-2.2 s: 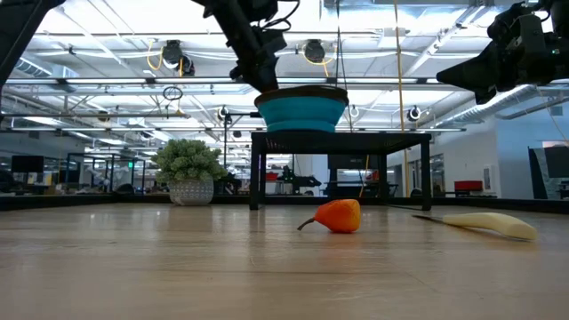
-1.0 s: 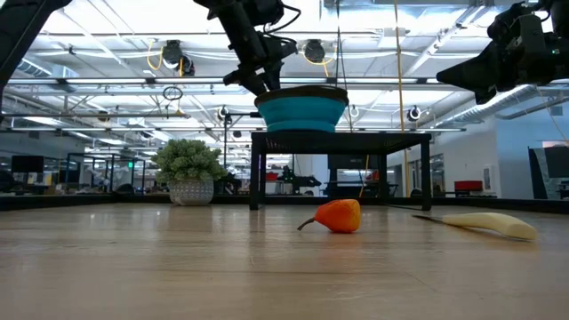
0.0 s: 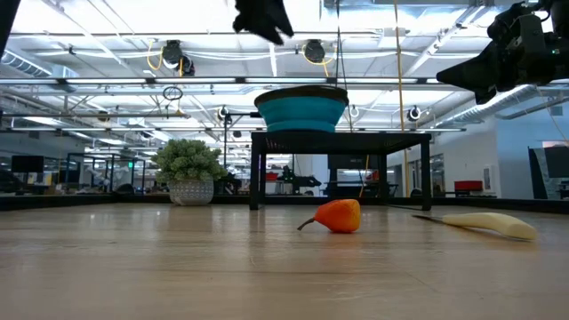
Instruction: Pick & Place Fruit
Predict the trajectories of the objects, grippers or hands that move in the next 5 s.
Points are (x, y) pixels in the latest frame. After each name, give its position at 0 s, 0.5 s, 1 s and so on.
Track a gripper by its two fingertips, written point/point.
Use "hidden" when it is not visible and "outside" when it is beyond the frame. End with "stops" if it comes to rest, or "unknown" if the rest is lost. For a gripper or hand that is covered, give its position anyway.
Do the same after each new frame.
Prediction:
robot's left gripper: (282, 46)/(291, 38) (300, 0)/outside outside outside (364, 23)/outside (349, 110)/(348, 99) (335, 139)/(331, 132) (329, 177)/(324, 177) (345, 186)/(342, 188) (347, 192)/(344, 195) (347, 219)/(344, 228)

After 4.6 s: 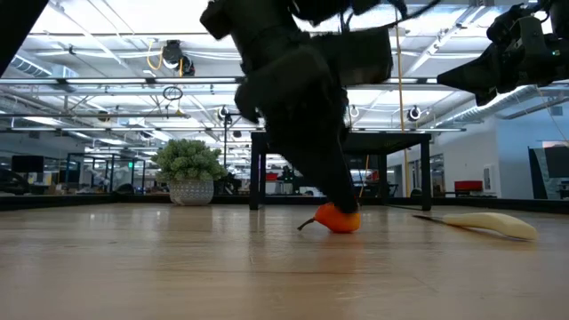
robot's left gripper: (350, 205)/(346, 210) (346, 219)/(342, 228) (345, 220)/(342, 227) (332, 180)/(332, 180) outside outside outside outside outside outside (323, 8)/outside

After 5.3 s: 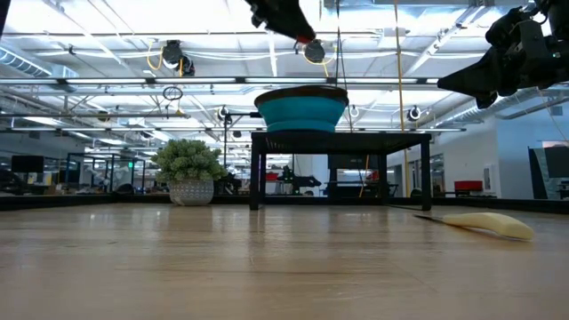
orange-red pear: (302, 36) (286, 66) (280, 81) (276, 89) hidden hidden hidden hidden hidden hidden hidden
robot's left gripper: (308, 39)/(313, 37) (291, 68)/(296, 67) (283, 83)/(290, 79) (277, 98)/(284, 95) (276, 104)/(283, 101) (274, 105)/(282, 102) (274, 101)/(287, 97) (265, 64)/(276, 56) (268, 40)/(274, 32) (275, 24)/(276, 24) (285, 31)/(286, 30)

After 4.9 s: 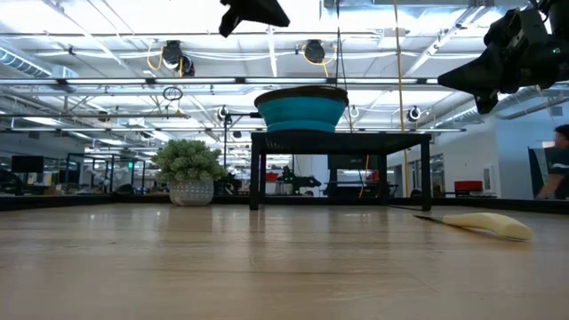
robot's left gripper: (288, 26)/(288, 25) (272, 35)/(272, 35) (214, 32)/(214, 31) (173, 34)/(173, 33) (158, 44)/(158, 44) (148, 51)/(148, 51) (133, 35)/(133, 35) (127, 41)/(126, 39) stops
robot's right gripper: (439, 80)/(439, 80) (440, 81)/(440, 81) (427, 63)/(427, 63) (414, 36)/(414, 36) (397, 5)/(397, 5) outside (398, 15)/(398, 15) (439, 79)/(439, 79) (491, 102)/(491, 102) (486, 98)/(486, 98) (476, 92)/(484, 99)

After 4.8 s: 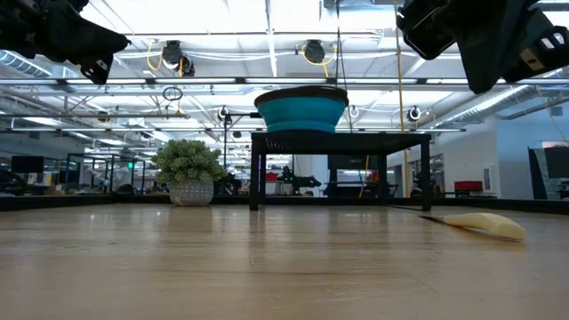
knife with cream handle: (480, 224) (480, 224) (480, 224) (480, 224) (480, 224) (480, 224) (480, 224) (481, 224) (483, 224) (489, 224) (493, 215)
robot's right gripper: (478, 92)/(479, 93) (474, 112)/(501, 129) (465, 137)/(515, 163) (478, 141)/(528, 166) (441, 141)/(491, 166) (441, 171)/(494, 189) (456, 211)/(509, 219) (454, 221)/(506, 229) (451, 221)/(497, 227) (467, 229)/(497, 232) (480, 232)/(493, 233)

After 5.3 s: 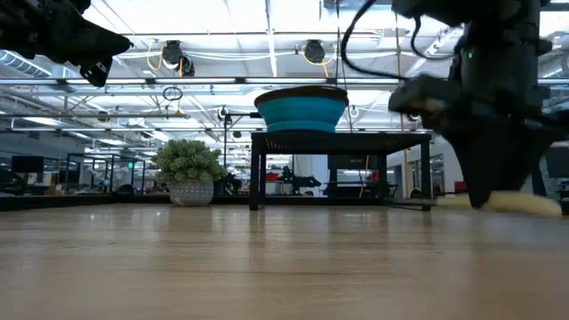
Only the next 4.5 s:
knife with cream handle: (487, 203) (462, 148) (436, 93) (417, 60) (404, 59) (390, 75) (383, 102) (379, 118) (376, 128) (381, 130)
robot's right gripper: (481, 208)/(494, 209) (455, 109)/(465, 116) (434, 60)/(443, 68) (417, 58)/(423, 65) (408, 50)/(414, 54) (389, 74)/(395, 77) (386, 105)/(392, 107) (379, 119)/(386, 121) (377, 127)/(384, 128) (381, 131)/(387, 133)

